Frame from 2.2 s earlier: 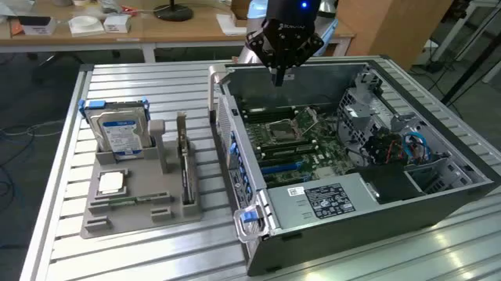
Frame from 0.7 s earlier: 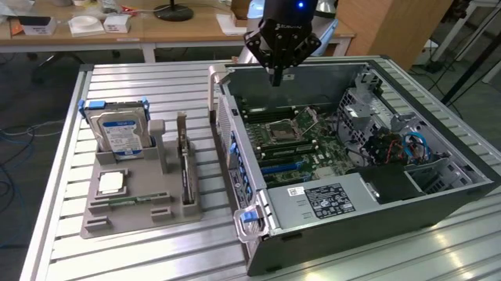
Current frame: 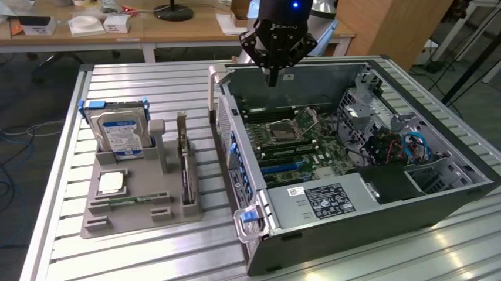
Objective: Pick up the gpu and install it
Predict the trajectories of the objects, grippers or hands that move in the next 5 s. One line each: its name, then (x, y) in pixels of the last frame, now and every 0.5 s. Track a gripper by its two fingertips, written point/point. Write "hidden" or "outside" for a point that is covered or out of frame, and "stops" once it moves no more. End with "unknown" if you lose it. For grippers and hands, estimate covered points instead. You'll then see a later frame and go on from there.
gripper: (270, 84)/(270, 84) (268, 84)/(267, 84) (266, 84)/(266, 84) (264, 85)/(264, 85) (262, 85)/(262, 85) (260, 85)/(259, 85) (257, 85)/(257, 85) (255, 85)/(255, 85) (253, 86)/(252, 86) (250, 86)/(250, 86) (248, 86)/(247, 86)

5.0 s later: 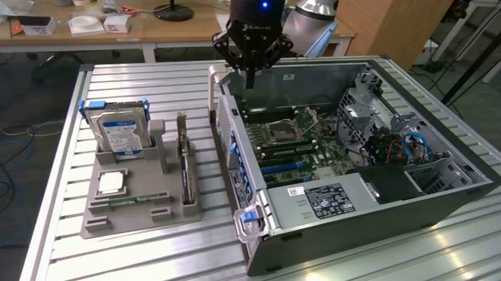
gripper: (248, 86)/(247, 86) (244, 86)/(244, 86) (241, 87)/(241, 87) (239, 87)/(238, 87) (237, 87)/(237, 87) (235, 87)/(234, 87) (232, 88)/(232, 88) (231, 88)/(231, 88) (229, 88)/(229, 88) stops

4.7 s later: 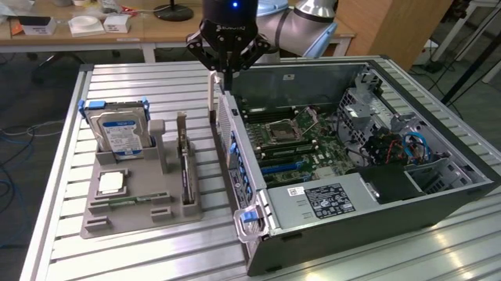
gripper: (227, 88)/(226, 88) (225, 88)/(225, 88) (223, 88)/(223, 88) (220, 89)/(220, 89) (216, 89)/(216, 89) (213, 89)/(212, 89) (209, 90)/(209, 90) (206, 90)/(206, 90) (203, 90)/(203, 90) (199, 91)/(199, 91) (196, 91)/(195, 91)

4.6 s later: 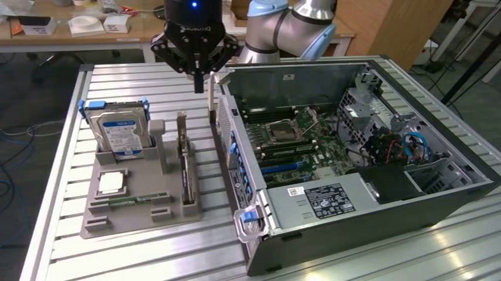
gripper: (199, 91)/(198, 91) (195, 91)/(194, 91) (191, 91)/(190, 91) (187, 92)/(186, 92) (183, 92)/(182, 92) (181, 92)/(181, 92) (181, 92)/(181, 92) (181, 92)/(181, 92) (186, 92)/(177, 92) (191, 91)/(172, 92) (191, 91)/(172, 92)

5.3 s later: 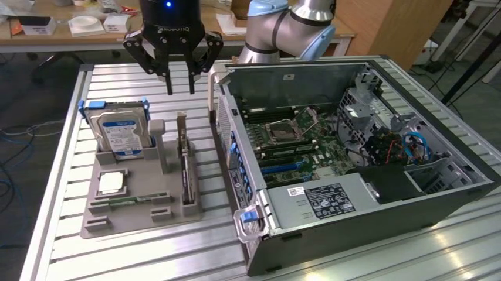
gripper: (191, 91)/(172, 92) (191, 93)/(172, 93) (191, 95)/(172, 96) (191, 97)/(172, 98) (191, 100)/(173, 101) (192, 102)/(173, 103) (192, 105)/(173, 106) (192, 108)/(174, 109) (192, 111)/(174, 112) (192, 113)/(174, 114) (193, 115)/(175, 116)

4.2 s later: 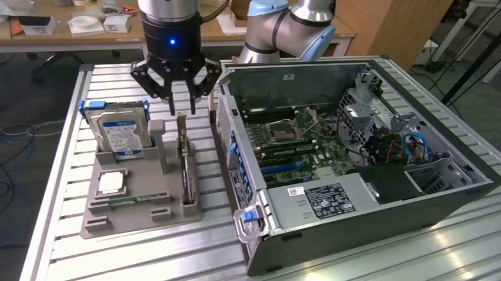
gripper: (192, 112)/(174, 113) (192, 114)/(175, 115) (193, 116)/(175, 117) (193, 119)/(175, 120) (193, 121)/(175, 122) (193, 122)/(176, 123) (193, 123)/(176, 125) (193, 125)/(176, 126) stops

